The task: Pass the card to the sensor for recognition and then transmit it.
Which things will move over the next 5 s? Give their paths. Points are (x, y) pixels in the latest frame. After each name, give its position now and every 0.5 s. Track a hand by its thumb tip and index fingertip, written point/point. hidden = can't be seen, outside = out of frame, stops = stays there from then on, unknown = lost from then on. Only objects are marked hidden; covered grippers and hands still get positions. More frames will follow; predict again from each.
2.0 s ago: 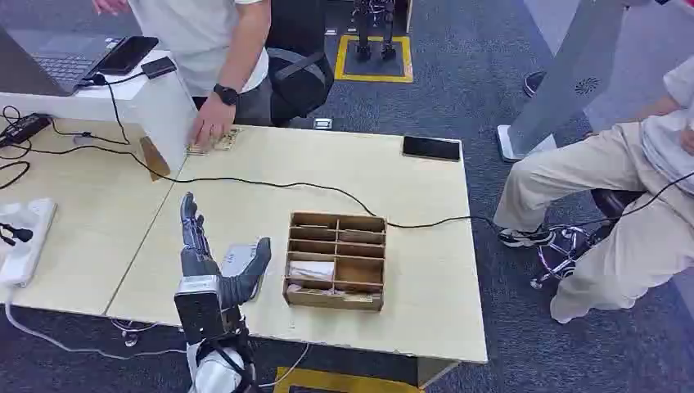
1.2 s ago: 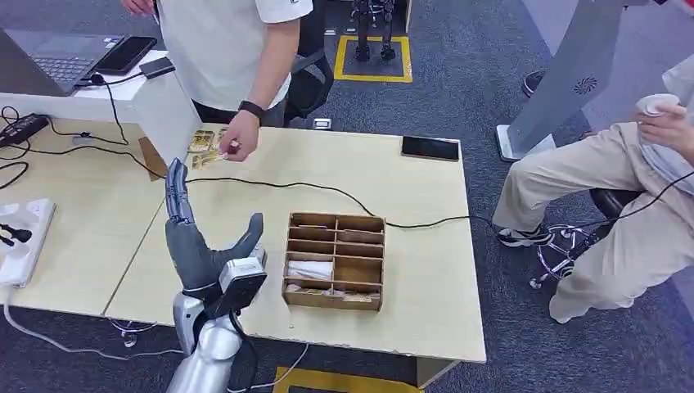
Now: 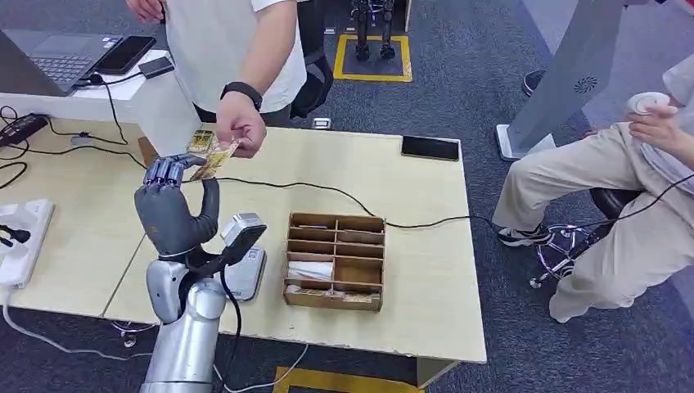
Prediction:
gold patterned card: (215, 162) (208, 168) (201, 174) (210, 187) (237, 222) (249, 241) (258, 253) (267, 264) (277, 269) (286, 271) (278, 250)
gold patterned card: (311, 292) (311, 292) (311, 292) (311, 292) (311, 292) (311, 292) (311, 292) (311, 292) (316, 293) (327, 294) (327, 294)
wooden compartment organizer: (335, 262) (335, 262) (335, 262) (335, 262) (335, 262) (335, 262) (335, 262) (335, 262) (340, 262) (351, 263) (351, 263)
gray card reader: (241, 271) (241, 271) (241, 271) (241, 271) (241, 271) (245, 271) (257, 269) (269, 267) stops
robot hand: (209, 177)/(203, 162) (207, 179)/(203, 167) (204, 181)/(204, 172) (213, 197)/(214, 189) (236, 225)/(237, 217) (246, 242)/(247, 234) (252, 255)/(253, 247) (257, 268)/(258, 261) (274, 277)/(275, 269) (286, 281)/(287, 273) (274, 258)/(272, 249)
human hand with watch on the right: (226, 144)/(235, 148) (243, 144)/(254, 154) (261, 144)/(273, 160) (272, 144)/(283, 164) (259, 163)/(268, 183) (248, 187)/(254, 205) (262, 173)/(275, 190) (276, 160)/(296, 176) (291, 150)/(304, 166) (291, 150)/(305, 167) (282, 157)/(301, 173)
human hand on the left: (162, 11)/(157, 21) (161, 8)/(155, 15) (161, 5)/(153, 10) (160, 3)/(151, 6) (158, 2)/(149, 5) (158, 1)/(150, 3) (157, 1)/(150, 3) (156, 1)/(150, 3) (165, 2)/(157, 5) (169, 1)/(161, 4) outside
seated operator's hand with controller: (653, 109)/(630, 116) (649, 129)/(631, 137) (644, 149)/(632, 158) (635, 167)/(625, 176) (618, 175)/(612, 183) (608, 178)/(600, 185) (602, 179)/(594, 187) (595, 180)/(589, 189) (594, 182)/(587, 190) (593, 182)/(587, 190) (605, 152)/(596, 160)

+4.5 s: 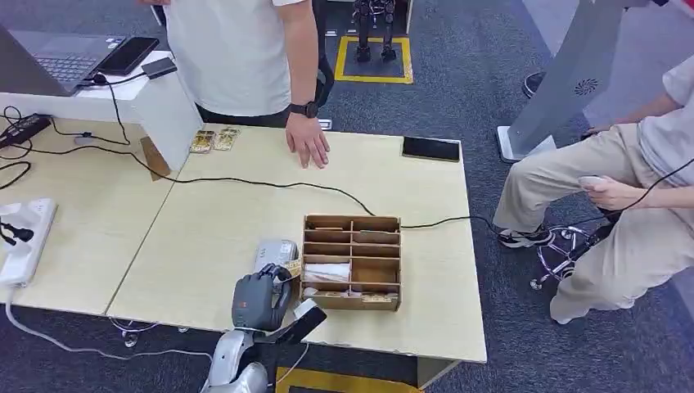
gold patterned card: (286, 271) (278, 250) (269, 228) (260, 181) (264, 161) (232, 136) (225, 140) (226, 135) (229, 130) hidden hidden
robot hand: (286, 281)/(287, 273) (274, 258)/(272, 249) (263, 236)/(257, 226) (256, 192)/(242, 176) (275, 189)/(225, 142) (299, 229)/(243, 157) (317, 289)/(283, 195) (341, 320)/(333, 235) (349, 318)/(359, 251) (349, 321)/(373, 264) (346, 309)/(367, 254)
human hand with watch on the right: (291, 150)/(305, 167) (282, 157)/(301, 173) (273, 164)/(297, 178) (266, 175)/(276, 192) (268, 155)/(274, 161) (245, 133)/(255, 149) (222, 135)/(226, 148) (223, 129)/(227, 143) (249, 90)/(256, 106) (299, 36)/(309, 48) (311, 15)/(323, 23)
human hand on the left: (169, 1)/(161, 4) outside outside outside outside outside outside outside (177, 35)/(168, 44) (224, 112)/(218, 120) outside
seated operator's hand with controller: (593, 182)/(587, 190) (605, 152)/(596, 160) (617, 121)/(605, 131) (620, 96)/(609, 106) (665, 83)/(653, 99) (688, 105)/(678, 117) (689, 112)/(680, 124) (679, 105)/(669, 117) (663, 112)/(652, 122) (652, 117)/(639, 127) (640, 127)/(628, 134)

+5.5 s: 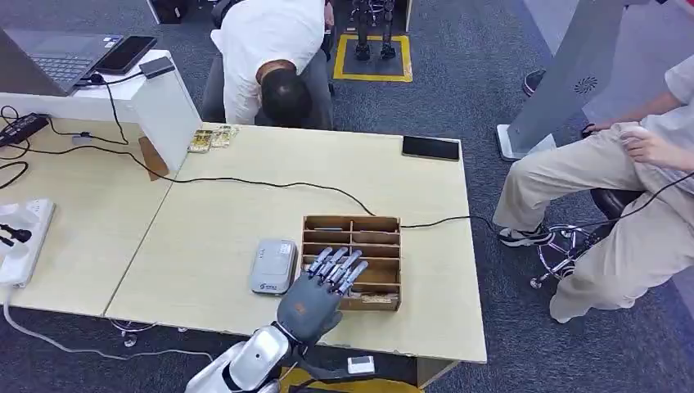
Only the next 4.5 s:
gold patterned card: hidden hidden (244, 90) (218, 121) (202, 140) stops
gold patterned card: hidden hidden (327, 293) (325, 290) (323, 288) (318, 261) (305, 211) (287, 176) (275, 149) hidden
robot hand: (340, 315)/(367, 263) (336, 307)/(355, 268) (325, 295)/(332, 275) (323, 293)/(329, 278) (321, 293)/(325, 280) (312, 269)/(313, 257) (299, 217)/(296, 209) (287, 180)/(283, 172) (280, 159)/(263, 130) (284, 172)/(245, 106)
human hand with watch on the right: (325, 22)/(329, 27) outside (302, 73)/(314, 79) (255, 104)/(265, 112) (226, 124)/(234, 133) (240, 126)/(244, 138) (275, 133)/(282, 154) (292, 141)/(303, 160) (277, 136)/(276, 143) (248, 129)/(252, 136)
human hand on the left: outside outside (249, 81)/(245, 91) (229, 109)/(219, 120) (226, 111)/(218, 123) (229, 94)/(226, 105) (204, 90)/(200, 101) (193, 60)/(190, 72) (189, 48)/(186, 59) (180, 56)/(178, 67)
seated operator's hand with controller: (632, 132)/(621, 141) (626, 141)/(615, 149) (622, 148)/(609, 154) (622, 149)/(609, 155) (631, 142)/(618, 148) (641, 111)/(629, 119) (618, 79)/(607, 90) (583, 75)/(574, 86) (581, 76)/(571, 86) (590, 72)/(580, 84)

